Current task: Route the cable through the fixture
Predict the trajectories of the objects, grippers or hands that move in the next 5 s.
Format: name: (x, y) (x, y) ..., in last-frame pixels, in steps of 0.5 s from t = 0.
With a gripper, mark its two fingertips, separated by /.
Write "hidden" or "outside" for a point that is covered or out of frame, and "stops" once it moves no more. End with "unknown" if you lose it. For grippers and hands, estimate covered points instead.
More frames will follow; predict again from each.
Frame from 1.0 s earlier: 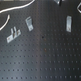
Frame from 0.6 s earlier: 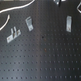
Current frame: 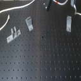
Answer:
white cable: (64, 4) (63, 6) (61, 8) (62, 9) (63, 9) (64, 10) (65, 11) (67, 11) (66, 11) (64, 12) (62, 15)
robot gripper: (72, 6)/(74, 6) (67, 10)/(69, 10) (62, 12)/(64, 12) (62, 13)/(65, 12) (63, 14)/(66, 14) (65, 17)/(67, 17) (67, 17)/(68, 16) (69, 17)/(70, 16) (69, 17)/(70, 16) (67, 17)/(67, 16) (62, 19)/(63, 18)

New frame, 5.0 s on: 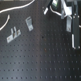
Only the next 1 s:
white cable: (62, 15) (61, 16) (60, 17)
robot gripper: (62, 19)/(63, 18) (61, 20)/(62, 18) (60, 21)/(61, 19)

